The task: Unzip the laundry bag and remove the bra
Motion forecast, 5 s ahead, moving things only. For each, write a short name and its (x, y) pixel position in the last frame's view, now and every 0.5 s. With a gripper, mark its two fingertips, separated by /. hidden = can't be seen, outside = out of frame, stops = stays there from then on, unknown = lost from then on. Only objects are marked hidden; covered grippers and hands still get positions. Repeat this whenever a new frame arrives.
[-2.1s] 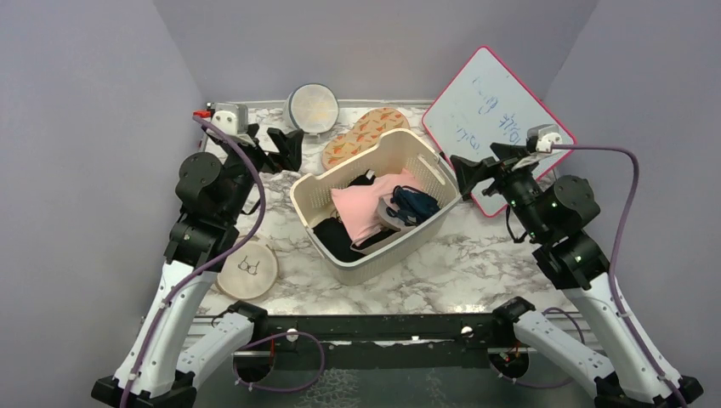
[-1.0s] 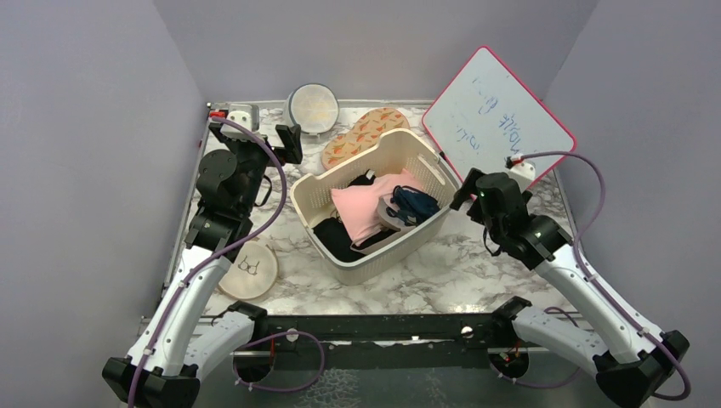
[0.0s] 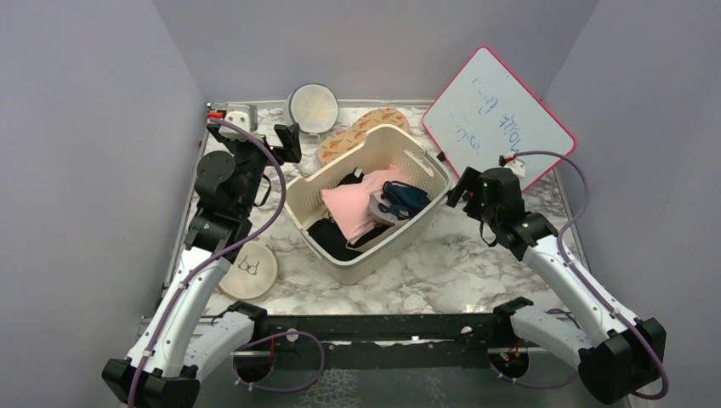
cream laundry basket with clothes: (367, 203) (341, 195) (317, 189) (302, 186) stops
peach patterned laundry bag: (363, 137) (356, 132) (350, 130) (350, 130) (350, 130) (350, 130) (350, 130) (357, 133) (380, 157) (410, 189) (428, 215)
robot's left gripper: (252, 119)/(296, 122) (251, 119)/(295, 122) (251, 119)/(294, 122) (252, 119)/(295, 122) (256, 120)/(298, 123) (261, 120)/(303, 125) (264, 119)/(305, 125) (265, 121)/(306, 127) (270, 122)/(310, 128) (274, 123)/(313, 129) (276, 123)/(315, 130)
robot's right gripper: (449, 193)/(480, 206) (399, 203)/(429, 206) (338, 213)/(368, 207) (358, 199)/(389, 184) (391, 147)/(421, 147) (374, 119)/(395, 129) (375, 131)/(390, 143) (377, 134)/(380, 137) (423, 156)/(424, 157) (447, 199)/(448, 199) (454, 219)/(457, 221)

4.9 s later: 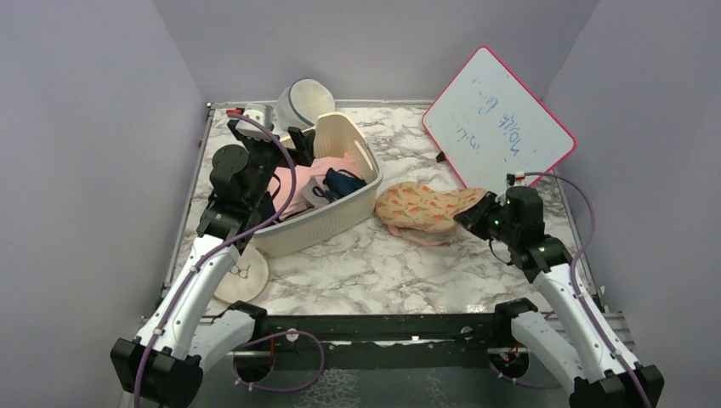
peach patterned laundry bag: (429, 211) (423, 226) (425, 229) (425, 229) (411, 245) (407, 250) (397, 268) (393, 277) (393, 278) (399, 259) (413, 242)
robot's left gripper: (275, 123)/(314, 129) (279, 125)/(317, 132) (284, 127)/(321, 134) (292, 130)/(328, 137) (298, 129)/(333, 137) (301, 130)/(335, 139) (347, 143)/(376, 160) (386, 195)/(412, 218) (372, 213)/(399, 232) (384, 211)/(412, 226) (397, 215)/(424, 231)
robot's right gripper: (455, 216)/(458, 218) (430, 249)/(447, 251) (427, 223)/(447, 225) (417, 198)/(437, 201) (403, 233)/(421, 233) (412, 200)/(432, 203) (413, 222)/(423, 225) (416, 224)/(433, 225) (410, 233)/(418, 235) (429, 215)/(430, 215) (461, 215)/(462, 216)

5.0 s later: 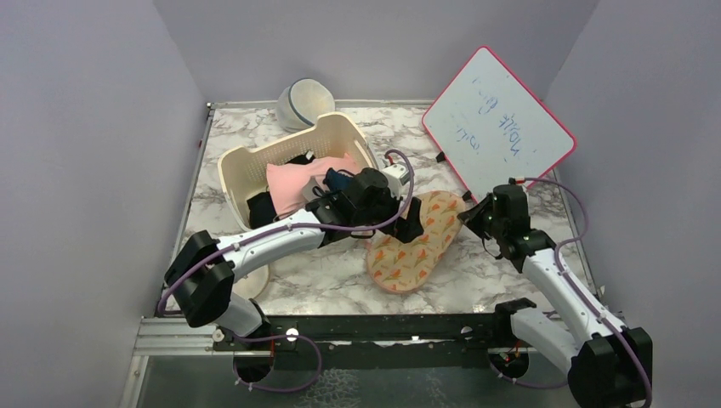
cream laundry basket with clothes: (302, 186) (302, 186) (302, 186) (302, 186) (302, 186) (295, 182) (279, 175) stops
peach patterned laundry bag: (413, 242) (411, 243) (409, 243) (406, 243) (400, 243) (396, 242) (395, 241) (393, 240) (390, 238) (368, 246) (358, 252)
robot's left gripper: (397, 215)/(424, 231) (397, 218)/(424, 235) (407, 227)/(432, 247) (439, 228)/(456, 246) (428, 218)/(450, 241) (393, 198)/(420, 217) (368, 193)/(397, 208) (425, 209)/(444, 225) (422, 216)/(426, 218) (404, 219)/(406, 220) (395, 228)/(396, 230)
robot's right gripper: (461, 215)/(462, 216) (438, 196)/(458, 204) (440, 203)/(462, 209) (498, 154)/(527, 168) (492, 163)/(523, 172) (480, 168)/(509, 175) (454, 191)/(480, 196) (474, 169)/(501, 176) (473, 177)/(501, 185) (459, 197)/(485, 203) (422, 226)/(432, 216)

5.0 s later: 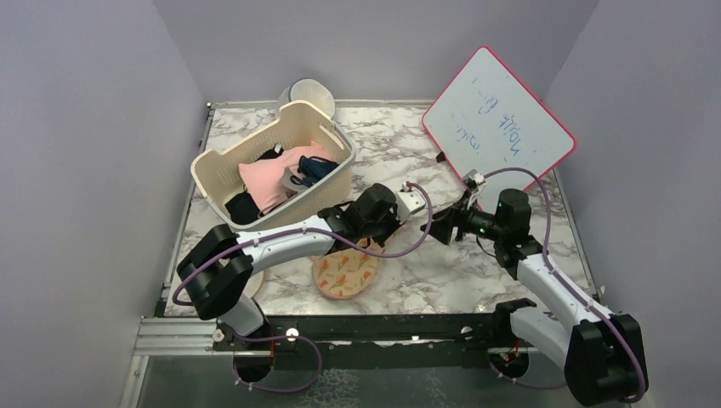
peach patterned laundry bag: (358, 252) (357, 252) (357, 252) (357, 252) (357, 252) (357, 251) (359, 250) (363, 247) (359, 248) (357, 248) (382, 223)
robot's left gripper: (395, 228)/(396, 230) (394, 226)/(395, 228) (391, 226)/(392, 228) (392, 228)/(393, 229) (392, 228)/(393, 229) (392, 228)/(393, 230) (391, 221)/(403, 237) (399, 225)/(405, 231) (402, 226)/(403, 229) (400, 234)/(401, 236) (406, 224)/(415, 238)
robot's right gripper: (422, 226)/(431, 216) (408, 236)/(413, 226) (403, 224)/(407, 217) (403, 220)/(407, 212) (404, 219)/(406, 214) (407, 216)/(407, 215) (409, 220)/(409, 219) (411, 222)/(411, 221) (415, 214)/(416, 213) (419, 209)/(420, 208) (434, 204)/(434, 203)

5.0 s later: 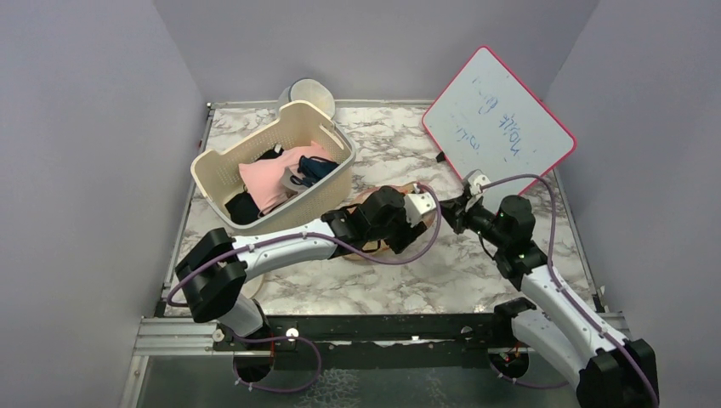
peach patterned laundry bag: (382, 223) (386, 223) (386, 222) (383, 223) (380, 228) (395, 231) (400, 233) (399, 235) (391, 234) (391, 230) (402, 225)
robot's left gripper: (406, 223)/(415, 238) (426, 215)/(438, 228) (433, 222)/(435, 223) (420, 238)/(421, 240) (410, 258)/(414, 266) (435, 233)/(449, 253) (423, 229)/(440, 245) (430, 235)/(432, 237) (415, 245)/(416, 247) (408, 253)/(410, 255) (404, 245)/(416, 264)
robot's right gripper: (434, 204)/(434, 203) (437, 212)/(438, 211) (438, 215)/(439, 214) (436, 216)/(437, 215) (426, 218)/(427, 218) (432, 213)/(433, 212) (431, 217)/(432, 216) stops

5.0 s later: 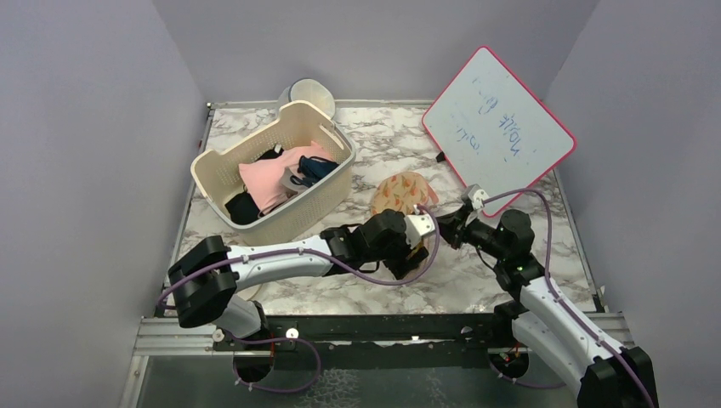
peach patterned laundry bag: (403, 224) (401, 227) (401, 227) (400, 226) (399, 225) (396, 230) (394, 235) (392, 240) (392, 244) (390, 255) (391, 252)
robot's left gripper: (405, 244)/(417, 264) (423, 224)/(434, 238) (424, 226)/(427, 229) (411, 232)/(412, 234) (393, 240)/(394, 242) (381, 236)/(391, 250) (407, 214)/(423, 229) (407, 217)/(413, 222) (404, 218)/(406, 220) (391, 220)/(393, 222) (403, 207)/(417, 222)
robot's right gripper: (428, 220)/(428, 219) (427, 221)/(428, 220) (427, 221)/(428, 220) (428, 218)/(428, 217) (429, 209)/(430, 208) (426, 207)/(426, 206) (424, 215)/(424, 214) (424, 215)/(424, 214) (425, 213)/(426, 212) (423, 206)/(424, 206) (426, 202)/(427, 201)

